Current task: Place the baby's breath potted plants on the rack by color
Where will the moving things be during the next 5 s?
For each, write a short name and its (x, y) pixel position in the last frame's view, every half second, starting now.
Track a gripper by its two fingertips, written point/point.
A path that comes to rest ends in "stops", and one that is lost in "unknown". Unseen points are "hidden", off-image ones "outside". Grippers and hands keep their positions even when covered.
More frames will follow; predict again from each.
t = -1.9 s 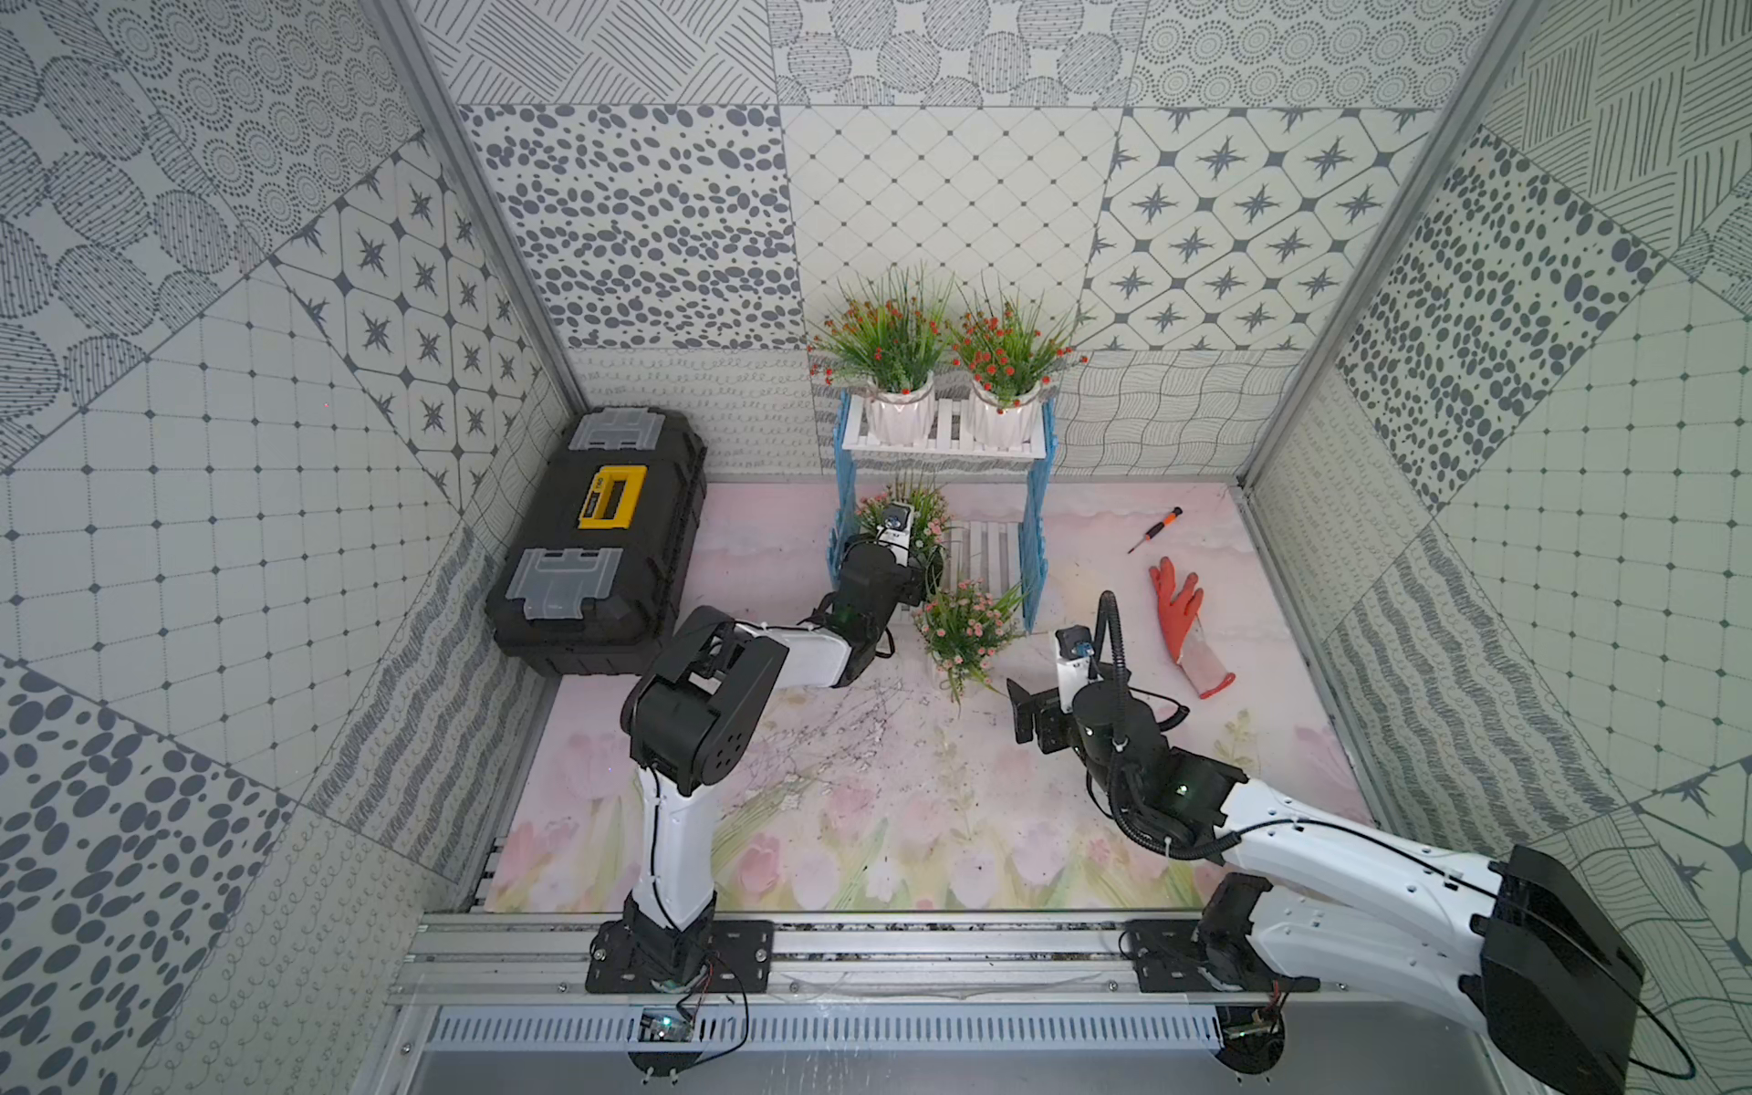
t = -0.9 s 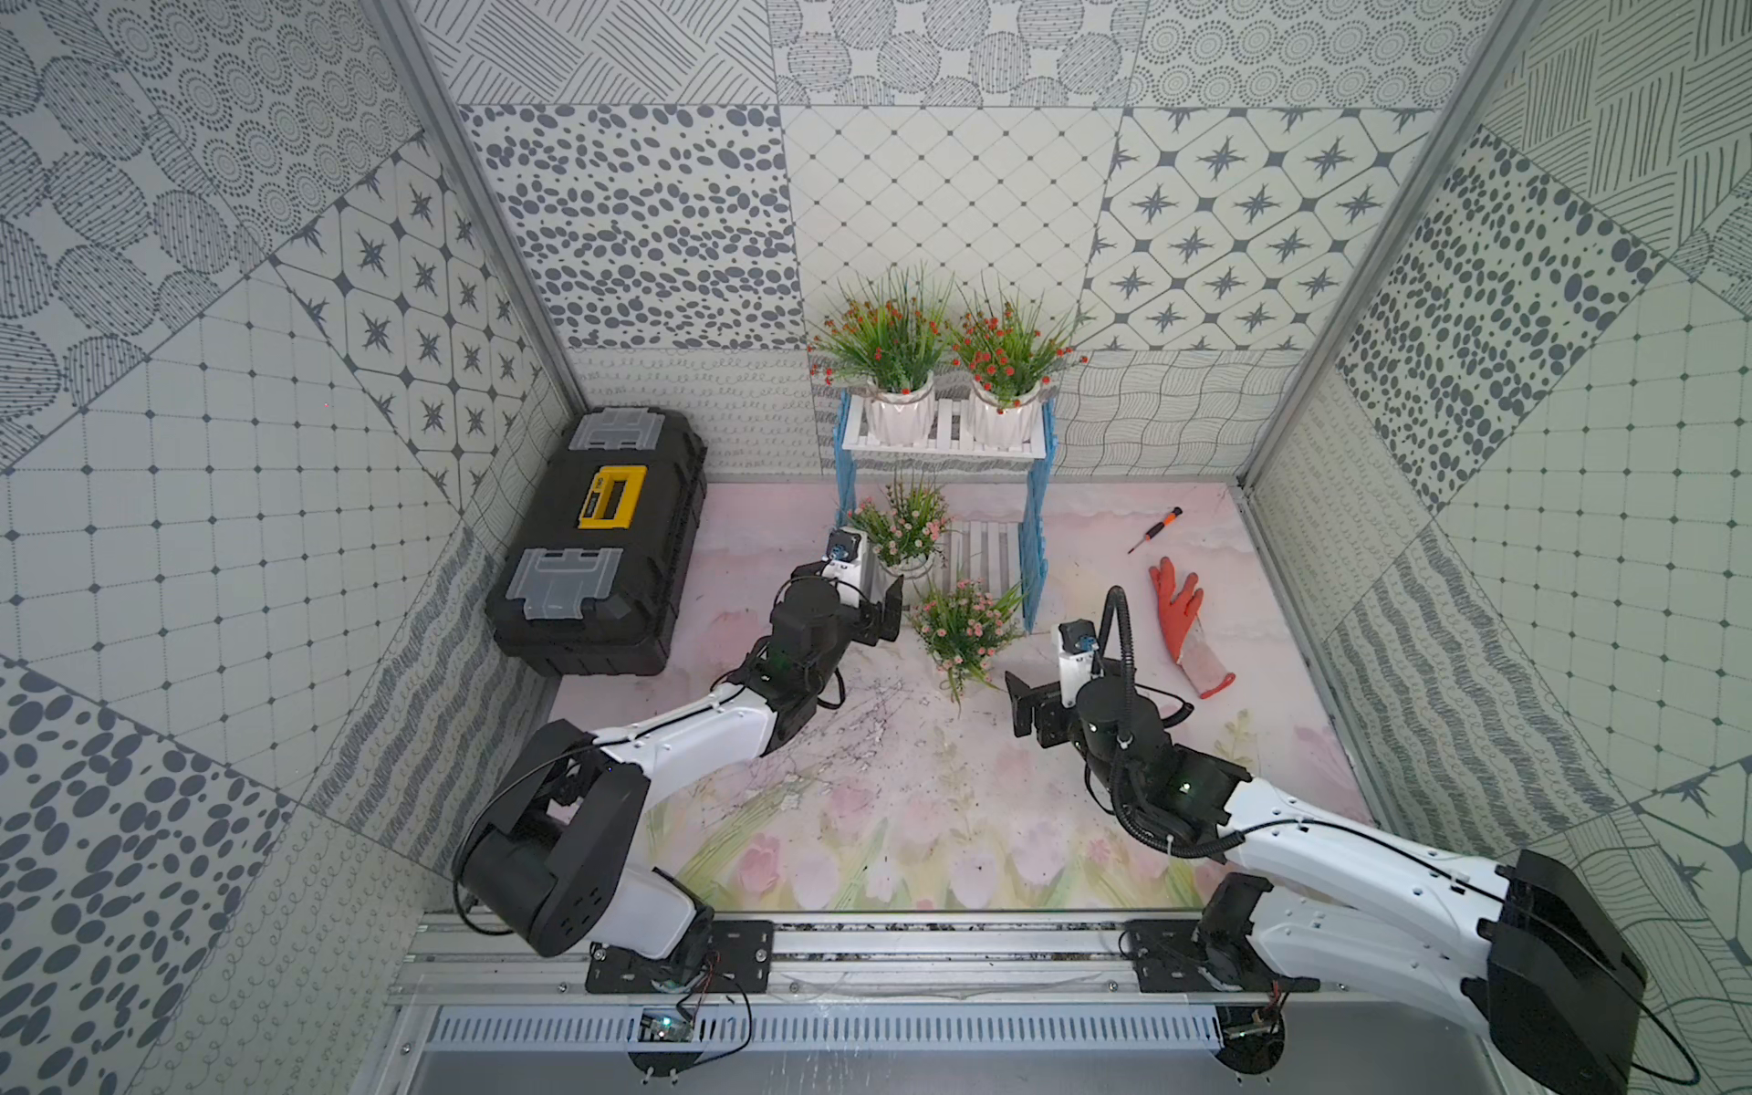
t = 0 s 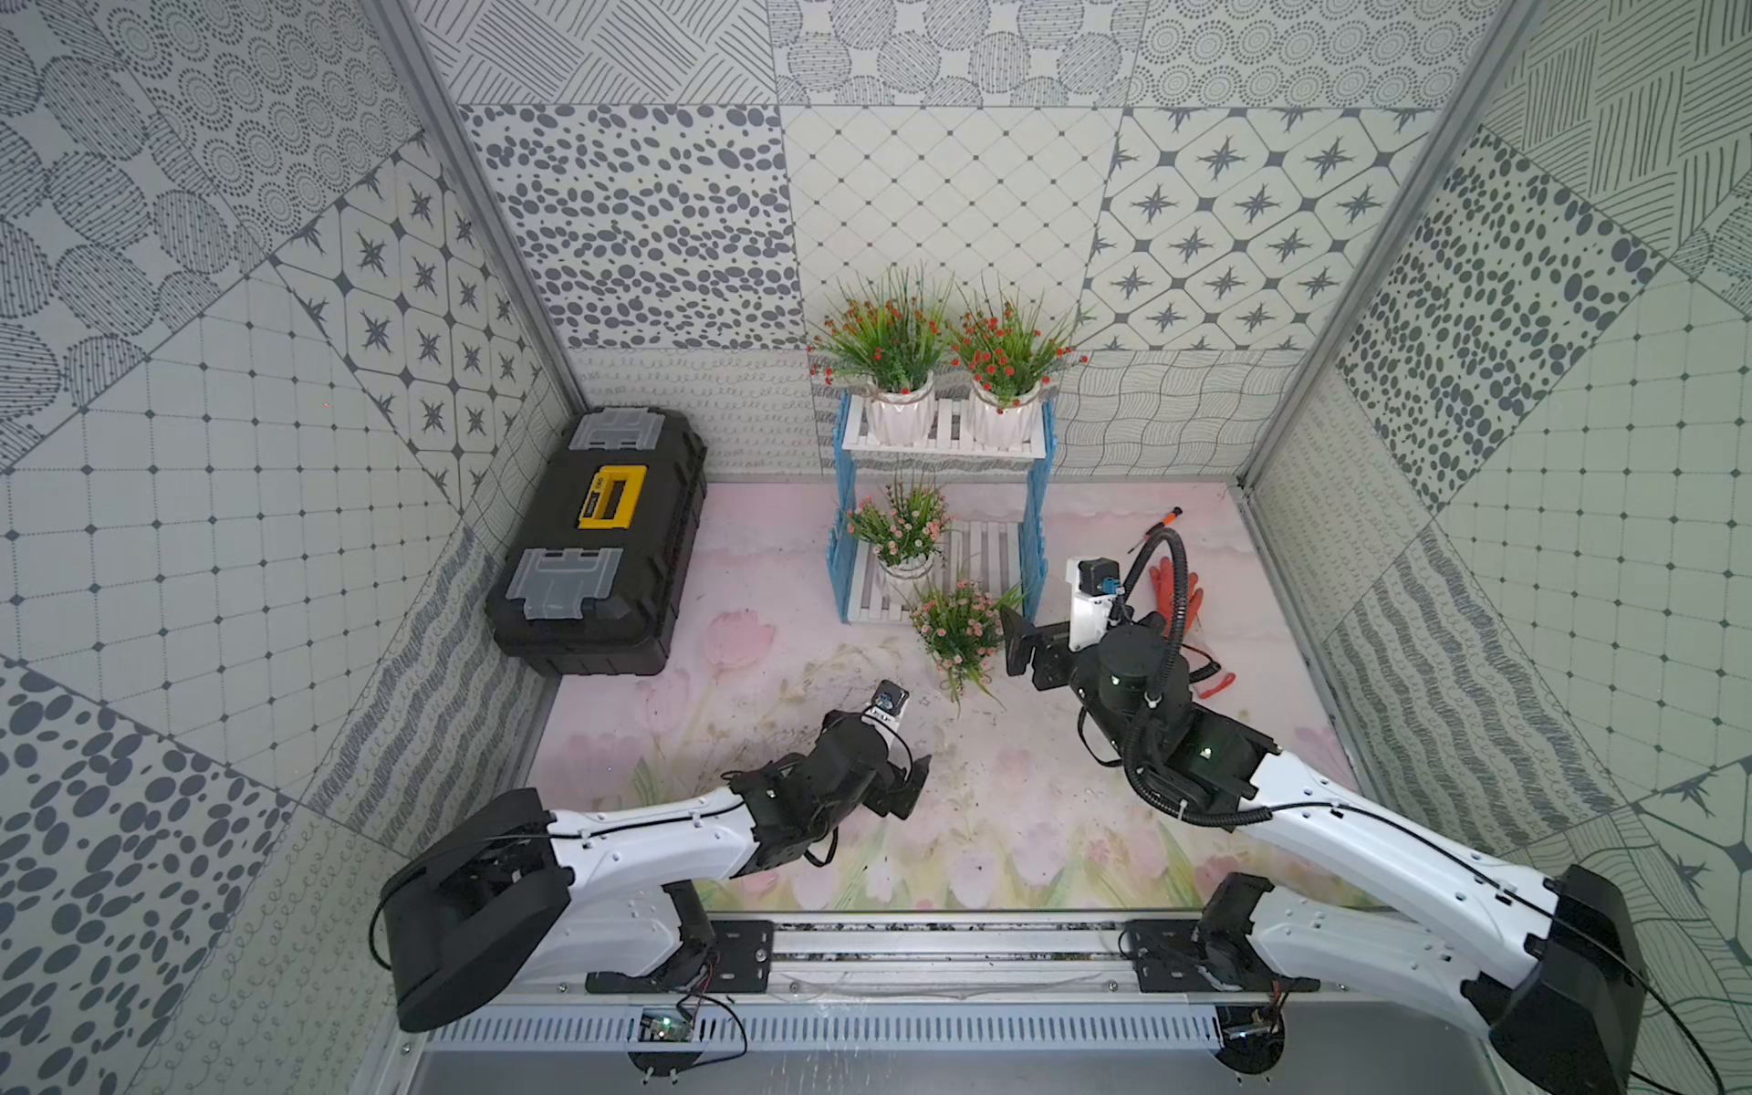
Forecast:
robot's left gripper: (868, 719)/(927, 757) (922, 708)/(976, 752) (936, 656)/(992, 694) (940, 635)/(995, 670) (953, 610)/(1007, 644) (955, 601)/(1010, 635) (948, 621)/(1003, 653) (935, 633)/(992, 664) (940, 624)/(996, 654) (950, 610)/(1006, 638) (951, 612)/(1007, 639)
robot's right gripper: (1003, 608)/(1074, 595) (1021, 621)/(1094, 610) stops

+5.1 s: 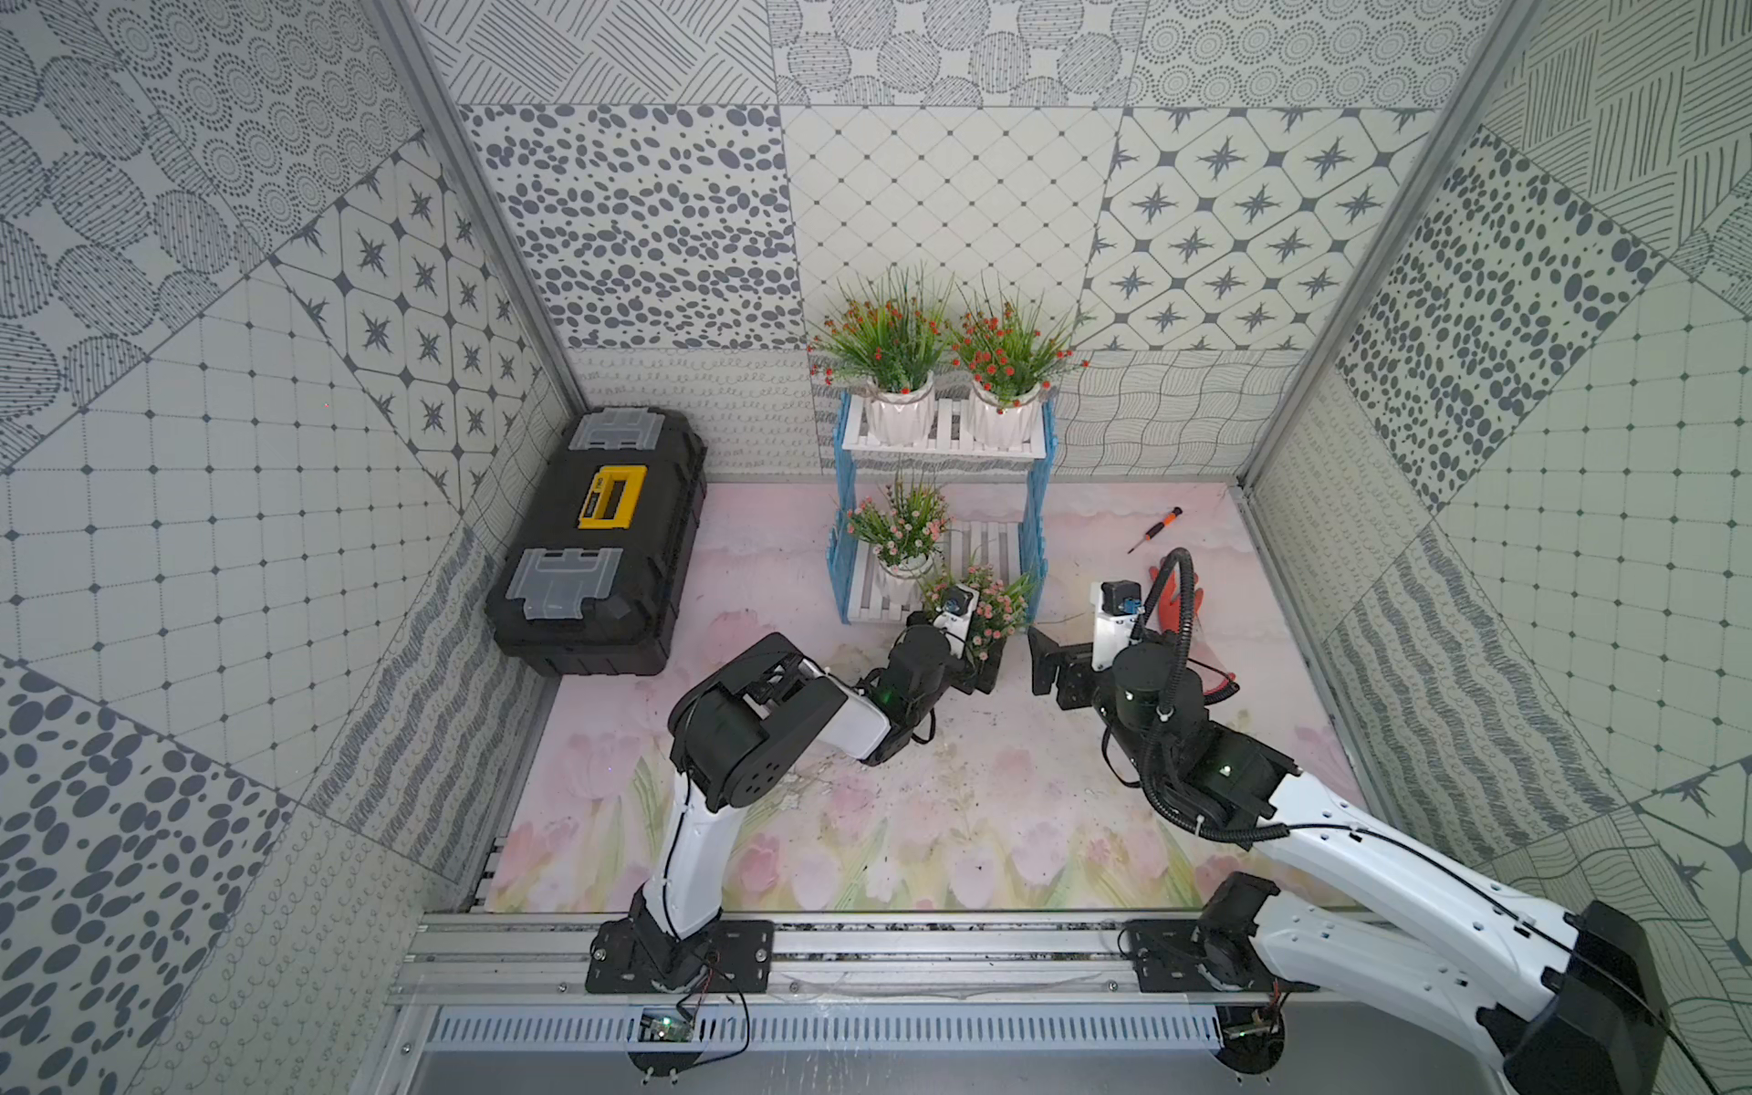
pink baby's breath potted plant: (972, 613) (972, 613) (969, 614) (969, 616) (971, 614) (984, 601) (1000, 573) (998, 554) (994, 541) stops
robot's left gripper: (950, 612)/(1006, 639) (954, 612)/(1005, 637) (950, 615)/(999, 638) (952, 618)/(1000, 643) (954, 619)/(1001, 644) (963, 604)/(1010, 630) (977, 574)/(1025, 600) (976, 549)/(1023, 573) stops
robot's right gripper: (1031, 630)/(1103, 621) (1031, 629)/(1102, 620) (1031, 631)/(1102, 622) (1033, 632)/(1104, 624) (1041, 629)/(1113, 622) (1043, 629)/(1116, 622) (1072, 637)/(1148, 629) (1080, 644)/(1157, 635) stops

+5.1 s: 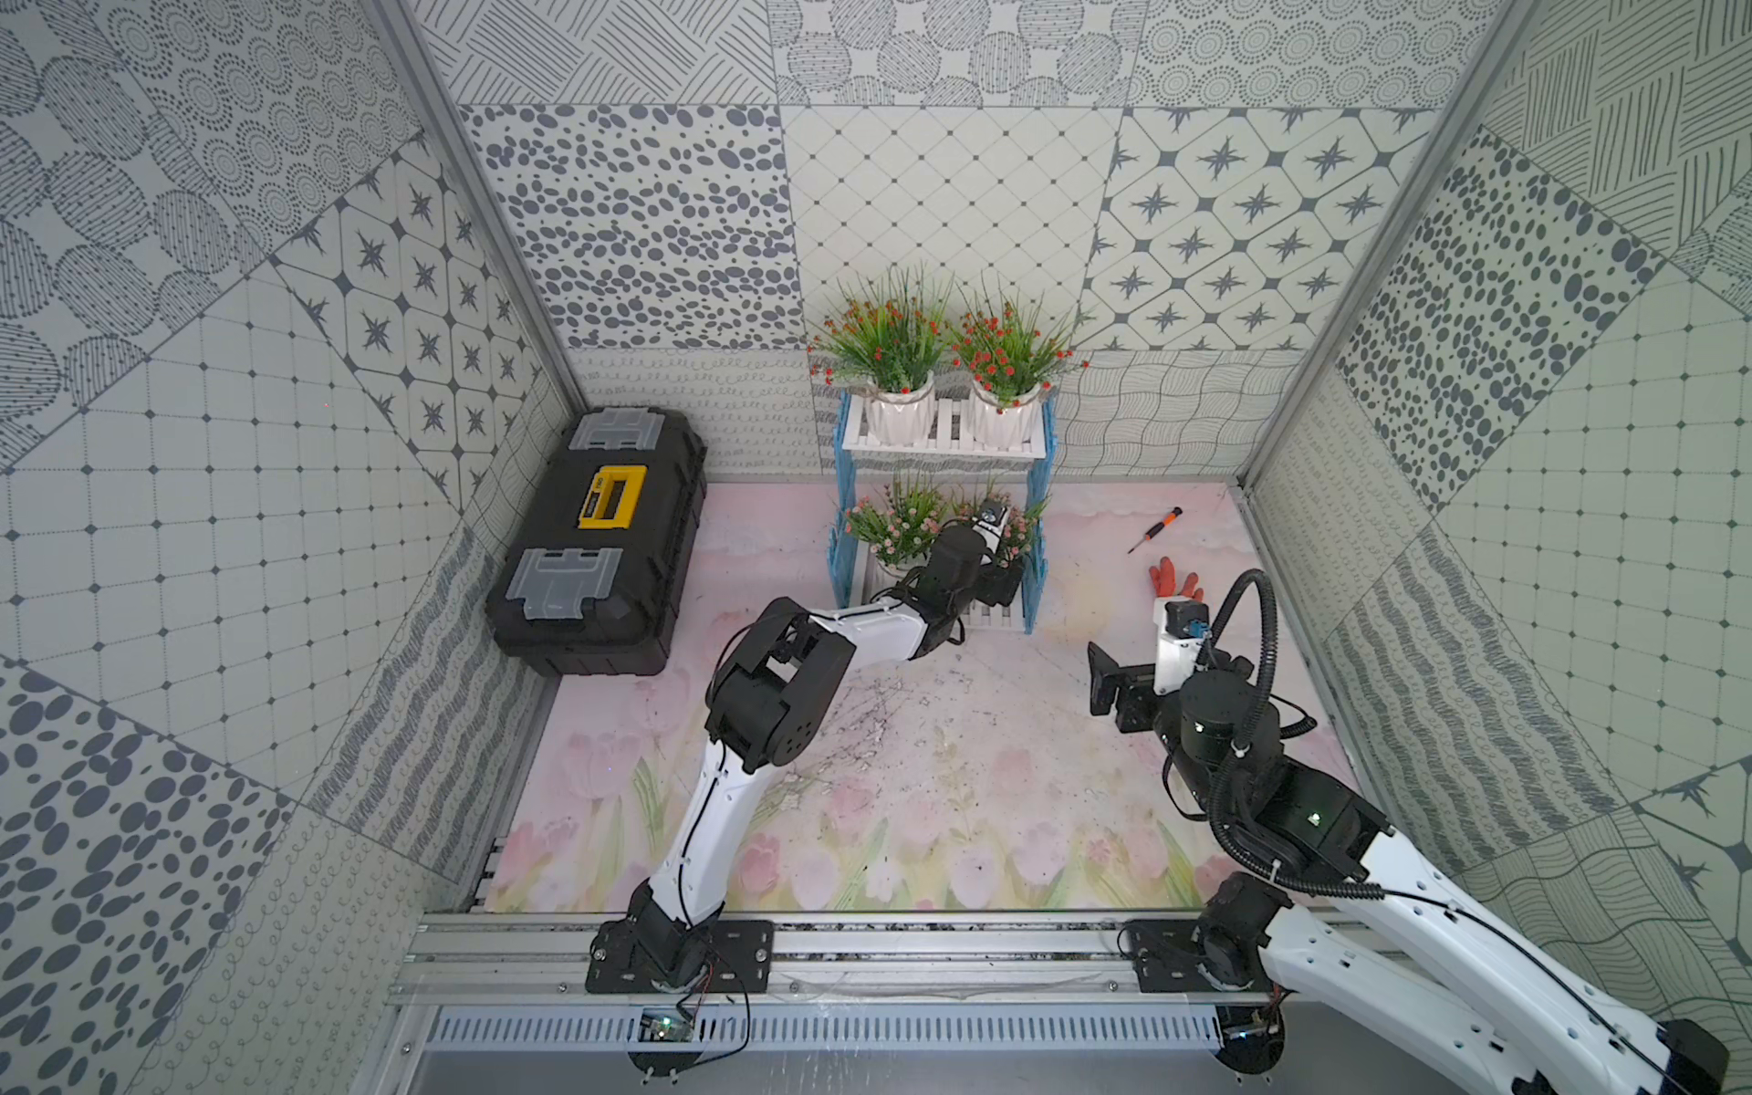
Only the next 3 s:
robot's left gripper: (974, 535)/(1024, 560) (967, 534)/(1022, 559) (953, 536)/(1011, 562) (890, 553)/(956, 576) (750, 597)/(819, 608) (692, 661)/(757, 664) (706, 655)/(767, 660)
robot's right gripper: (1091, 645)/(1169, 637) (1102, 644)/(1182, 638) (1101, 645)/(1181, 639) (1057, 609)/(1132, 601) (1124, 557)/(1197, 560) (1130, 622)/(1194, 628) (1118, 625)/(1180, 627)

